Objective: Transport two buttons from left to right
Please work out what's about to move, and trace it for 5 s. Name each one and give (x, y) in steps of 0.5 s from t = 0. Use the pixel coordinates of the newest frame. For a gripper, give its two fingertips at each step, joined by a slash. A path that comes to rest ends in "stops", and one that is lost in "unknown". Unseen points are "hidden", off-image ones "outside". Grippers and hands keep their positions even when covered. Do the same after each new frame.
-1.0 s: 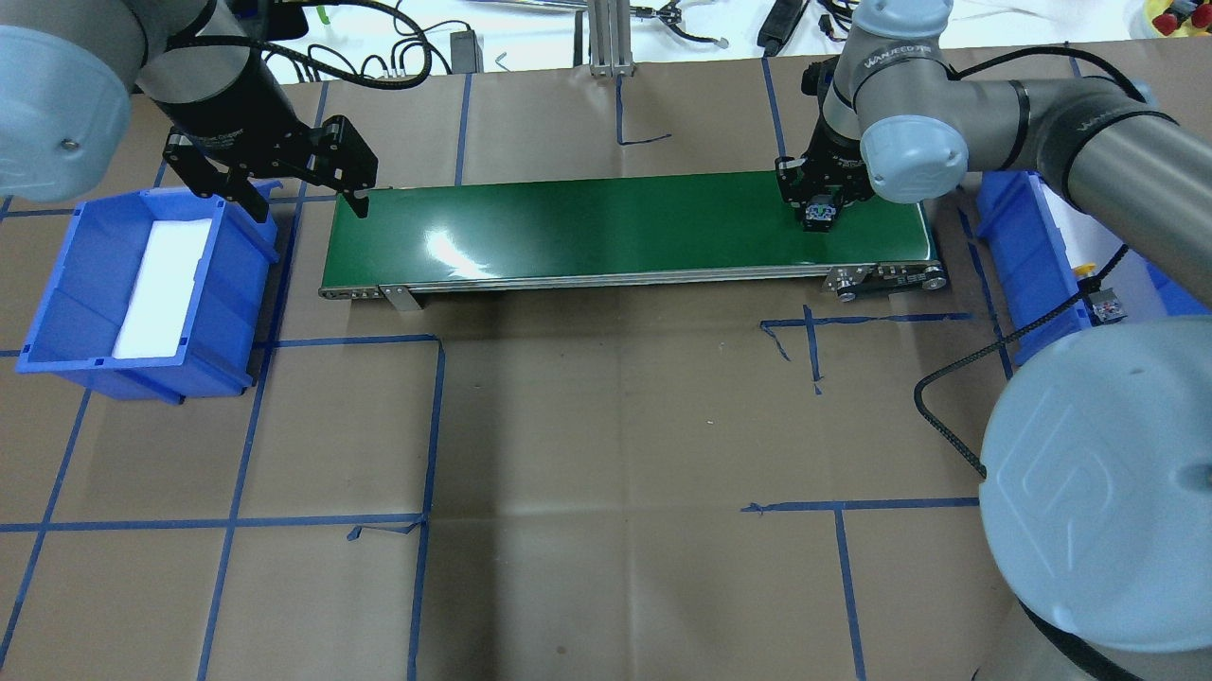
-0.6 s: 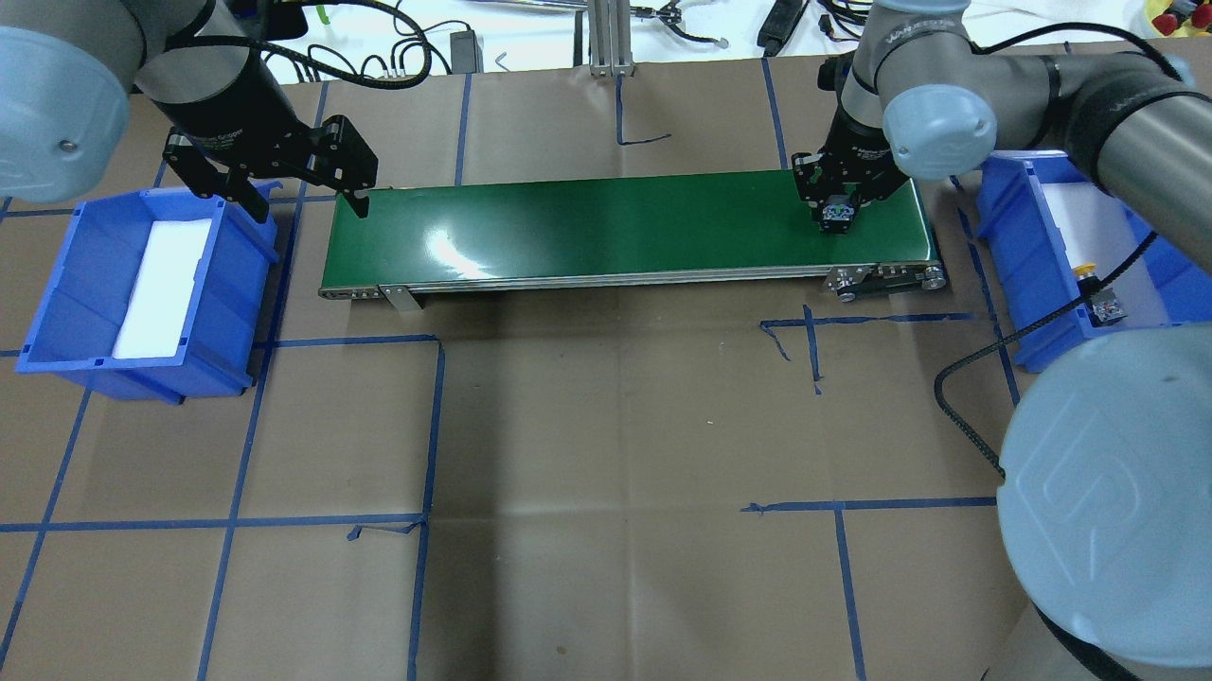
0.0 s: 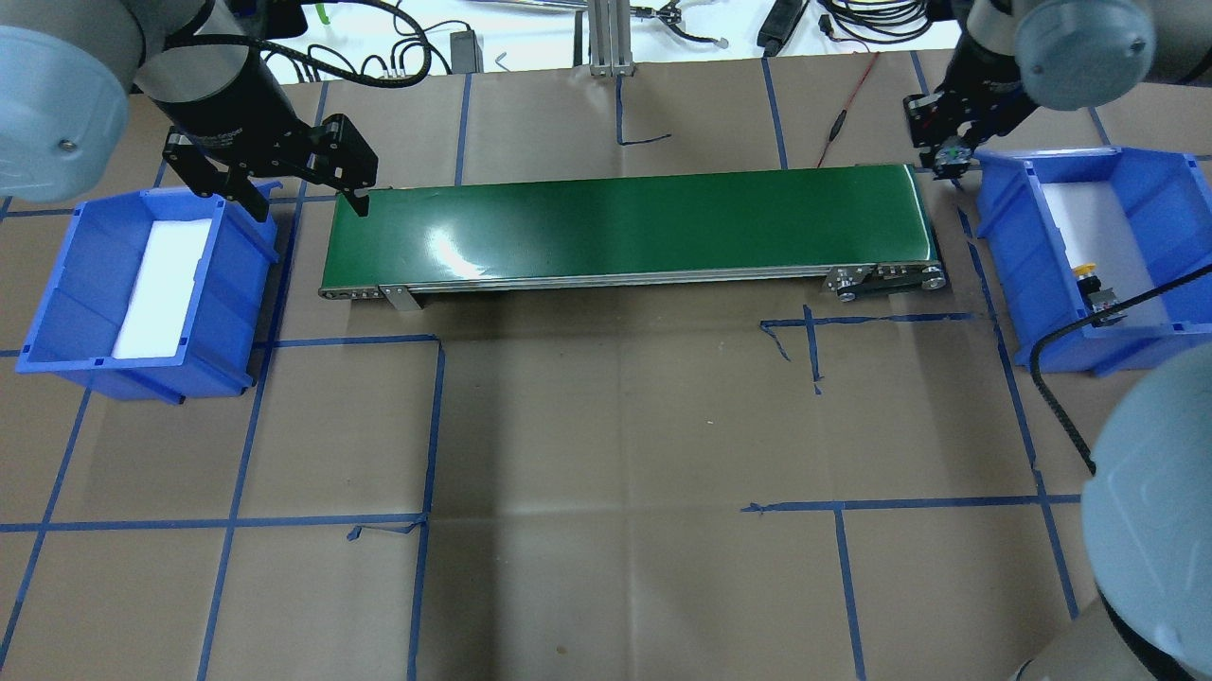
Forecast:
red-capped push button: (951, 155) (1028, 173) (1106, 192) (1110, 207) (1087, 220) (1072, 223) stops
robot's right gripper: (934, 160)/(967, 156) (1105, 152)/(1140, 145) (1114, 194)/(1145, 188) (1079, 217)/(1107, 211) (1065, 231)/(1092, 225) (1053, 225)/(1110, 213) (1068, 159)/(1136, 143) (1033, 60)/(1106, 43) (957, 73)/(1045, 77) (845, 151)/(943, 154) (830, 192)/(929, 192)

